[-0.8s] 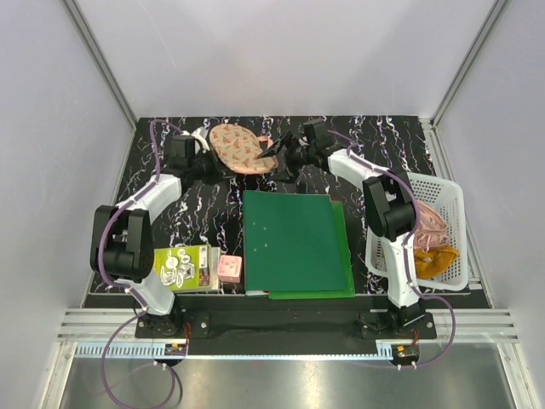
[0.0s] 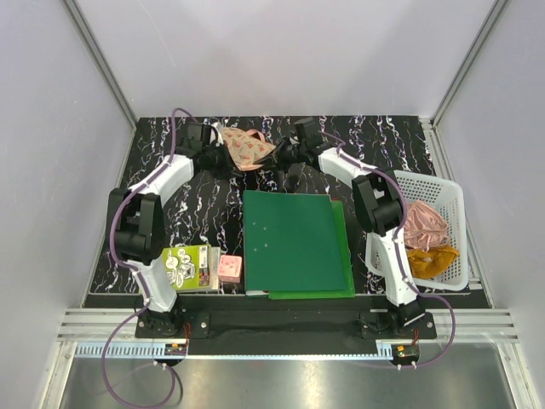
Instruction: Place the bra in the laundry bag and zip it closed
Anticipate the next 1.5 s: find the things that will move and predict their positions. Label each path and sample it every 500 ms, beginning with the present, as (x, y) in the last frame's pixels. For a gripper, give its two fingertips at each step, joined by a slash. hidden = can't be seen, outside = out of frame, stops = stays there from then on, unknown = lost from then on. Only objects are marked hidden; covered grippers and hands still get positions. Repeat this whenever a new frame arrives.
robot's left gripper: (239, 174)/(239, 174) (217, 175)/(238, 175) (224, 215)/(247, 220) (225, 256)/(240, 258)
robot's right gripper: (257, 166)/(257, 166) (282, 167)/(302, 179) (294, 216)/(322, 213) (321, 249)/(337, 259)

